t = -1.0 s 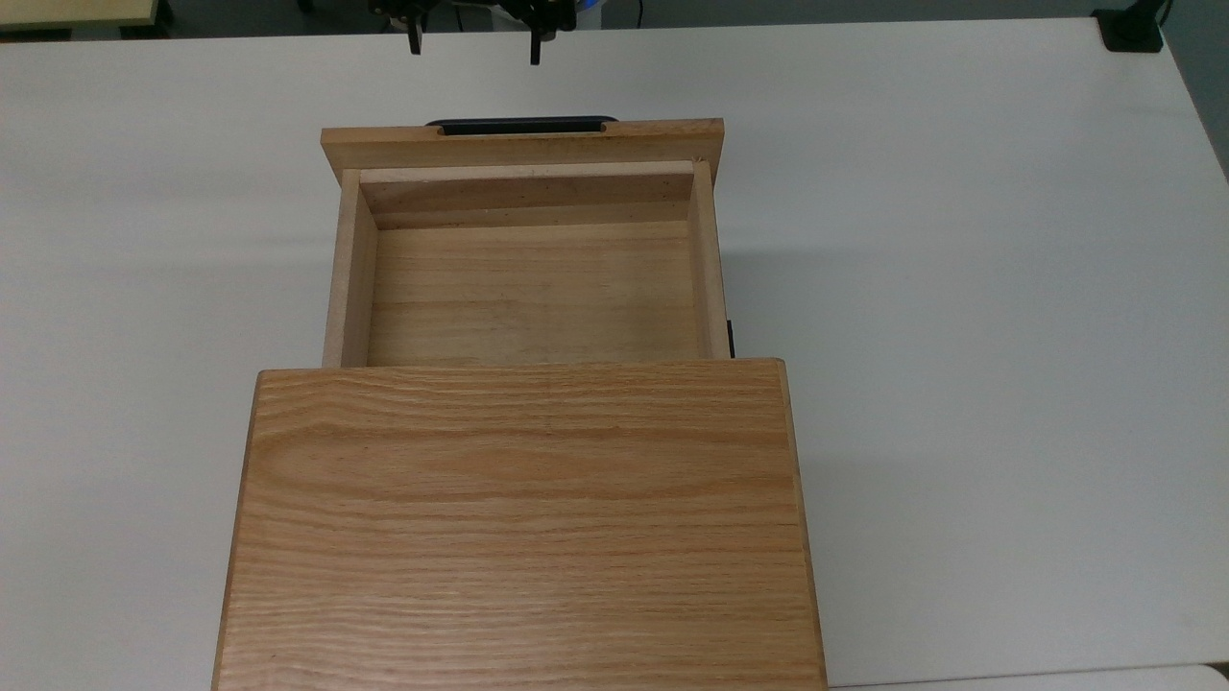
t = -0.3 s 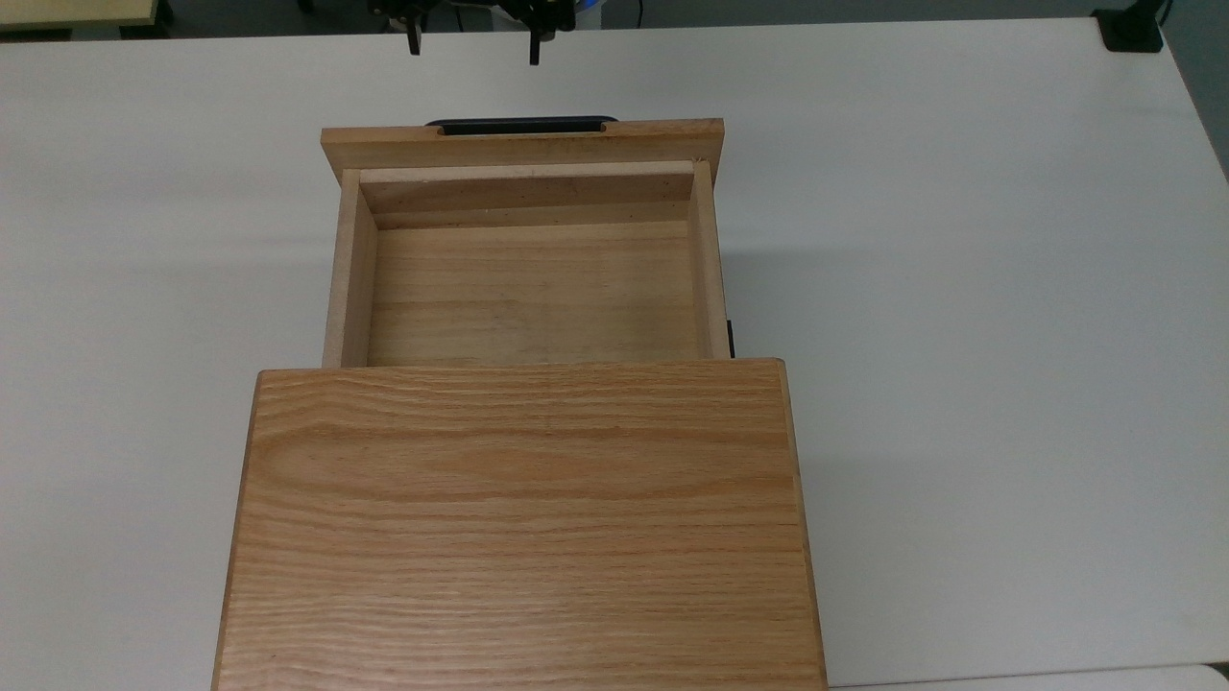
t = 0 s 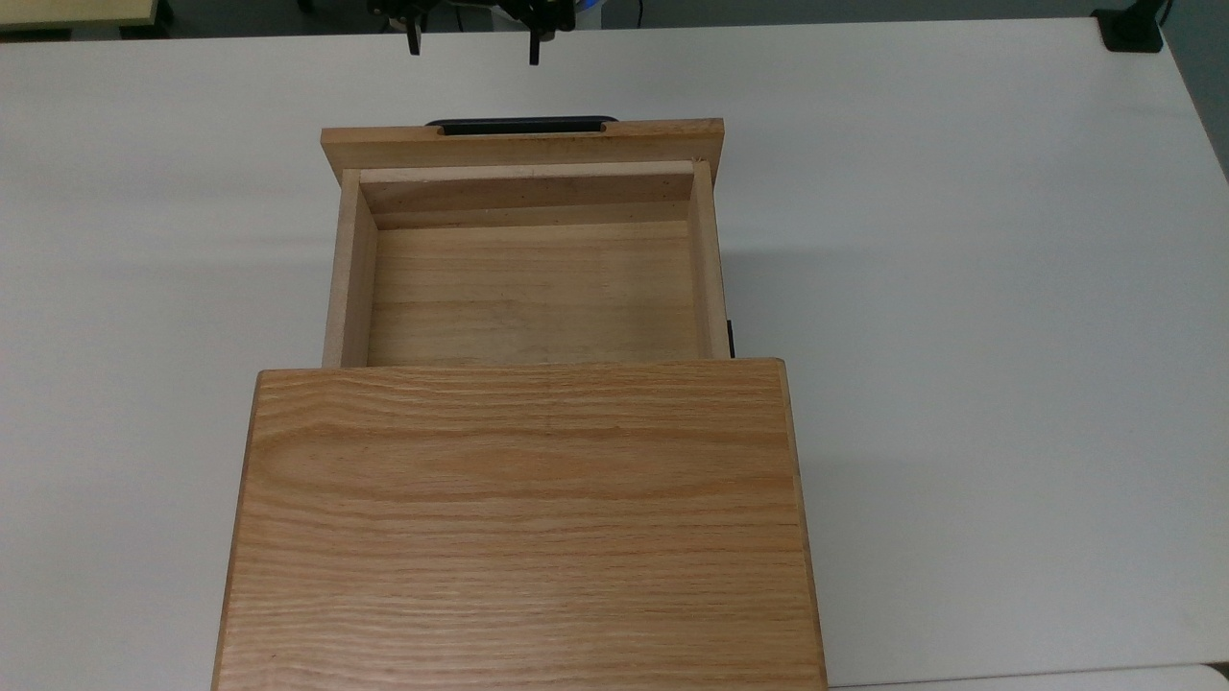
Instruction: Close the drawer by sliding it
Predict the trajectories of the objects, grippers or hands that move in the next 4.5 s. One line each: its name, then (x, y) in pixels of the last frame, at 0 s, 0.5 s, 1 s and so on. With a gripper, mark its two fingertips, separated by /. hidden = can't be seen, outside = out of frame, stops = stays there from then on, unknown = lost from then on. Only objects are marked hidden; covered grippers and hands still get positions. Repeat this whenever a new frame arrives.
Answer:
wooden drawer with black handle: (526, 267) (526, 267) (526, 267) (526, 267) (526, 267) (526, 318) (524, 391) (524, 487) (524, 522) (524, 521)
gripper: (424, 50)/(531, 59) (429, 54)/(527, 61) (476, 69)/(484, 70) (494, 63)/(495, 63) (518, 133)/(519, 133) (531, 191)/(532, 191) (537, 263)/(538, 263) (533, 353)/(534, 353) (546, 398)/(547, 398) (540, 368)/(541, 368)

